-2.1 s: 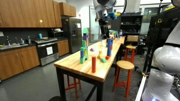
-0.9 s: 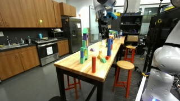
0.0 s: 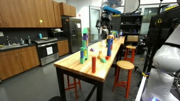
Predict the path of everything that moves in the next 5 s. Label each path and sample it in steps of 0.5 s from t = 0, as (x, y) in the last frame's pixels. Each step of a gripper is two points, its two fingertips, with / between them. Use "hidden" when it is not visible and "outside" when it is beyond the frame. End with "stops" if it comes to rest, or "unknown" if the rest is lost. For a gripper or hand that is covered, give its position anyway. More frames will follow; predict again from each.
gripper: (109, 36)/(99, 33) (109, 33)/(99, 30) (109, 35)/(99, 32) (104, 36)/(95, 34) stops

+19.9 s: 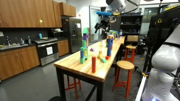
gripper: (103, 36)/(95, 34) (103, 36)/(95, 34) (103, 36)/(95, 34) (104, 35)/(98, 33) (111, 35)/(105, 33) (116, 33)/(107, 32) (117, 34)/(109, 33) (117, 33)/(110, 32) (114, 32)/(108, 31) (113, 34)/(107, 33) (115, 36)/(109, 35)

